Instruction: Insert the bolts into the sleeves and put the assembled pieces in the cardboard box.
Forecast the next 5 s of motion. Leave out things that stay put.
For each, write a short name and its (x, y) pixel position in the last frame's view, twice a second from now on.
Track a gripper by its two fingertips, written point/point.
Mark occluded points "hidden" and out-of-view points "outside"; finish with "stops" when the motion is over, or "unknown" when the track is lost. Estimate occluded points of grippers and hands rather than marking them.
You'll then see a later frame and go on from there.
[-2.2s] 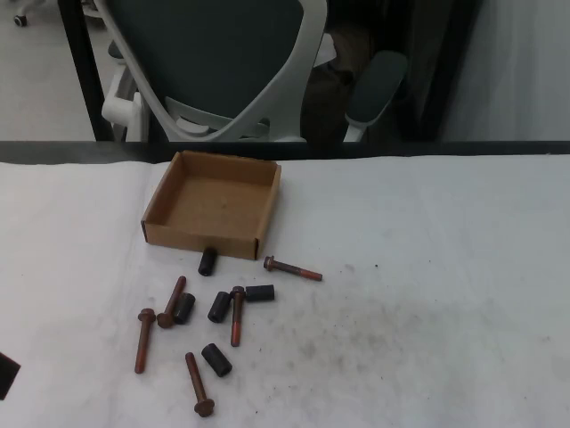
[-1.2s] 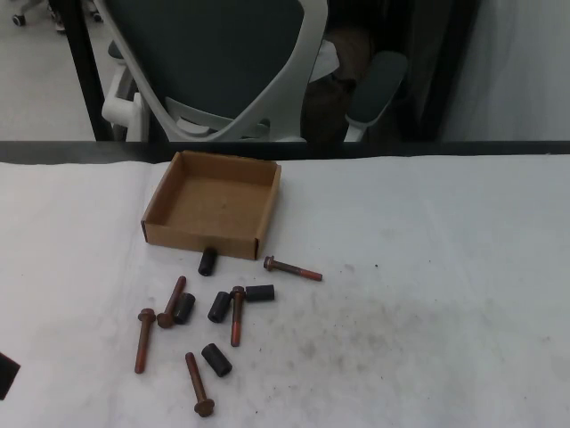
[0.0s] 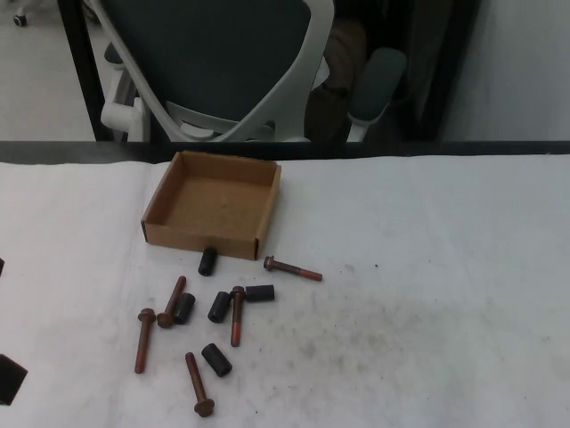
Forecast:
left gripper: (2, 265)/(22, 375) (2, 265)/(22, 375) (2, 265)/(22, 375) (2, 265)/(22, 375) (2, 265)/(22, 375) (1, 265)/(22, 375) (1, 265)/(22, 374) (38, 308)/(52, 348) (81, 328)/(86, 341) (108, 311)/(113, 343) (144, 317)/(136, 353)
right gripper: outside outside outside outside outside outside outside (541, 359)/(533, 375) (473, 344)/(469, 361) (328, 348)/(331, 364) (295, 335)/(299, 351)

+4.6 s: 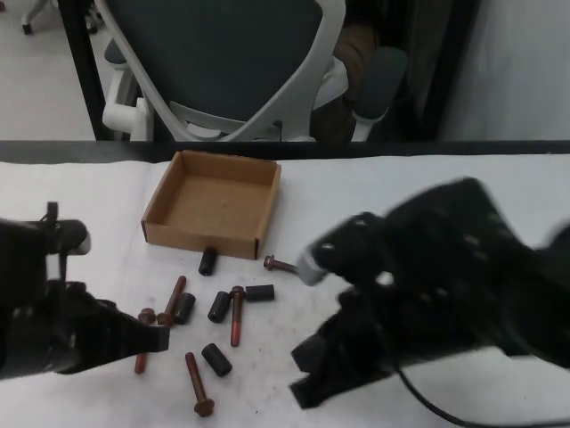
rusty flanged bolt: (143, 339) (143, 339) (148, 332) (151, 328) (148, 336) (148, 336) (148, 336) (148, 336) (147, 333) (145, 327) (148, 332)
rusty flanged bolt: (173, 303) (173, 303) (174, 298) (176, 294) (178, 305) (178, 305) (178, 305) (178, 305) (179, 301) (180, 294) (182, 295)
black cylindrical sleeve: (183, 309) (183, 309) (185, 306) (187, 304) (193, 307) stops
left gripper: (112, 307)/(118, 343) (151, 319)/(141, 355) (154, 317)/(147, 342) (156, 318)/(151, 333) (127, 306)/(129, 322) (122, 322)/(123, 352) (135, 317)/(129, 364) (153, 310)/(141, 350) (156, 311)/(145, 337) (153, 313)/(145, 329) (155, 317)/(149, 331)
right gripper: (297, 350)/(302, 366) (295, 331)/(298, 347) (297, 334)/(298, 351) (298, 335)/(297, 354) (295, 348)/(292, 367) (282, 356)/(280, 376) (291, 372)/(287, 391) (306, 388)/(299, 406) (310, 393)/(302, 411) stops

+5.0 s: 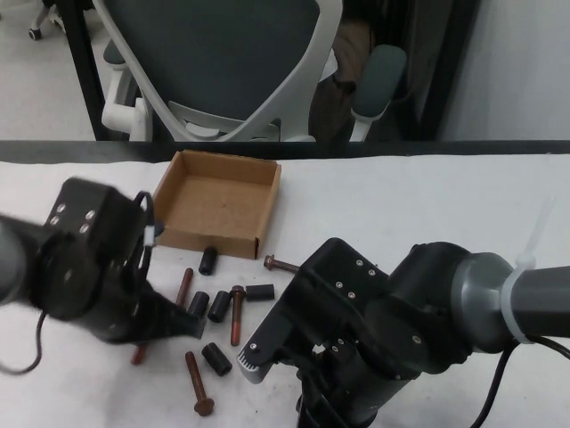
rusty flanged bolt: (148, 332) (114, 311) (95, 300) (77, 289) (64, 287) (64, 288) (65, 288) (70, 289) (75, 291) (92, 282) (139, 274)
black cylindrical sleeve: (216, 359) (216, 359) hidden hidden hidden hidden hidden hidden (234, 338) (282, 359) (276, 379)
rusty flanged bolt: (198, 385) (198, 385) (198, 385) (198, 385) (198, 385) (197, 386) (165, 391) (160, 389) (154, 388) stops
left gripper: (155, 317)/(149, 331) (123, 296)/(126, 308) (103, 284)/(108, 297) (84, 272)/(91, 287) (71, 269)/(80, 284) (71, 270)/(80, 285) (72, 270)/(81, 285) (77, 272)/(86, 287) (82, 273)/(91, 288) (95, 265)/(108, 282) (138, 256)/(154, 275)
right gripper: (310, 393)/(302, 411) (302, 384)/(294, 403) (270, 368)/(252, 389) (239, 351)/(209, 375) (232, 349)/(196, 374) (230, 349)/(194, 369) (223, 354)/(204, 371) (228, 344)/(214, 360) (233, 333)/(223, 349) (283, 350)/(273, 373) (279, 368)/(266, 398)

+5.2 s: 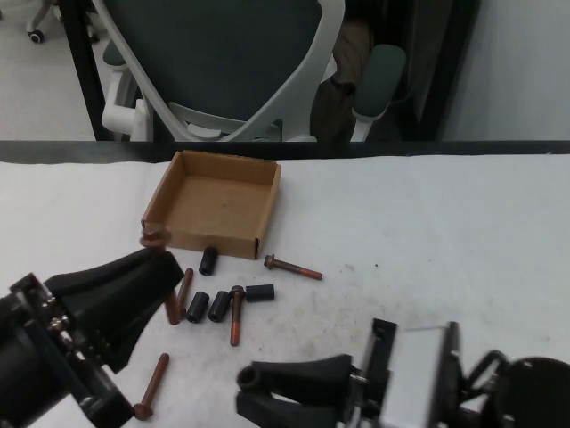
rusty flanged bolt: (164, 272) (184, 276) (195, 283) (196, 285) (196, 285) (202, 289) (208, 292) (209, 292) (244, 296) (248, 291) (268, 294)
black cylindrical sleeve: (250, 383) (227, 370) (216, 354) (211, 342) (205, 331) (210, 324) (215, 318) (216, 316) (241, 282) (247, 276) (265, 280)
left gripper: (161, 254)/(178, 273) (182, 259)/(198, 278) (194, 265)/(210, 285) (195, 266)/(211, 287) (194, 266)/(210, 286) (199, 269)/(217, 289) (205, 272)/(223, 291) (206, 272)/(224, 291) (211, 277)/(239, 317) (171, 256)/(216, 292) (180, 282)/(209, 301)
right gripper: (256, 370)/(240, 402) (233, 358)/(217, 388) (222, 342)/(206, 372) (219, 329)/(200, 359) (215, 318)/(193, 347) (221, 311)/(199, 340) (227, 305)/(205, 334) (228, 302)/(206, 332) (254, 269)/(227, 294) (261, 266)/(231, 288) (268, 271)/(249, 287)

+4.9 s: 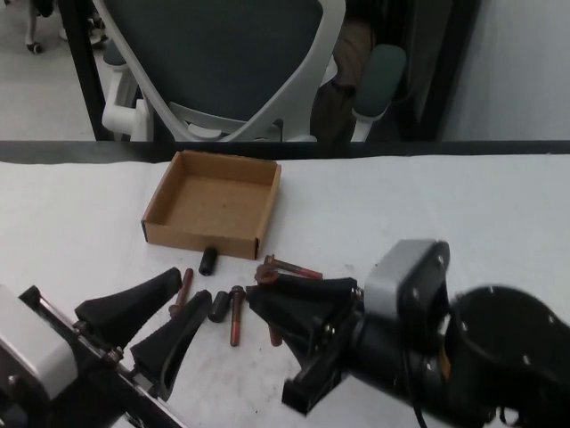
rusty flanged bolt: (272, 304) (253, 254) (268, 175) (246, 181) (237, 193) (242, 209) (240, 214) (238, 220) stops
black cylindrical sleeve: (269, 290) (248, 242) (263, 163) (242, 172) (232, 186) (237, 202) (236, 209) (235, 216) stops
left gripper: (175, 276)/(206, 298) (199, 306)/(223, 316) (185, 334)/(205, 347) (160, 342)/(181, 354) (145, 345)/(170, 358) (150, 339)/(173, 359) (163, 327)/(171, 363) (175, 316)/(168, 367) (192, 306)/(181, 360) (212, 298)/(204, 346) (233, 291)/(224, 327)
right gripper: (273, 281)/(252, 297) (249, 233)/(236, 247) (268, 154)/(252, 168) (248, 165)/(231, 174) (240, 180)/(222, 186) (249, 187)/(229, 195) (258, 173)/(234, 183) (266, 160)/(239, 171) (299, 179)/(272, 192) (347, 220)/(323, 234) (383, 252)/(358, 273)

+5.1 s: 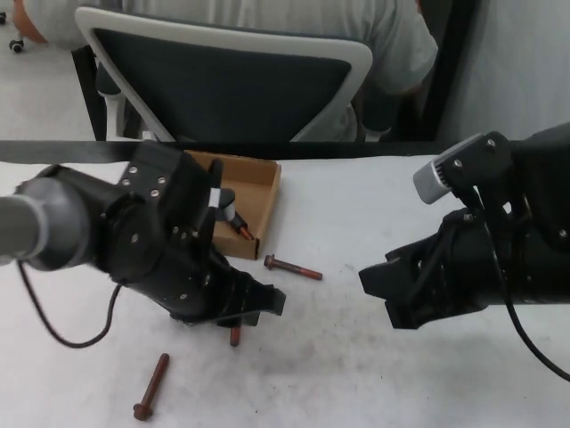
rusty flanged bolt: (237, 315) (238, 315) (238, 311) (232, 315) (195, 296) (158, 298) (130, 346) (114, 354) stops
black cylindrical sleeve: (260, 292) hidden hidden (269, 292) (269, 292) (269, 292) (269, 292) (269, 292) hidden hidden (259, 280)
left gripper: (237, 290)/(228, 323) (242, 293)/(237, 321) (243, 296)/(237, 310) (239, 301)/(232, 315) (206, 275)/(207, 287) (167, 273)/(174, 287) (135, 318)/(146, 333) (118, 325)/(130, 342) stops
right gripper: (388, 258)/(363, 281) (384, 259)/(359, 284) (382, 322)/(358, 350) (387, 342)/(364, 371) (358, 306)/(336, 336) (331, 280)/(312, 308) (294, 264)/(284, 286) (269, 273)/(260, 294) (266, 278)/(256, 300) (263, 280)/(254, 299) (259, 273)/(252, 292)

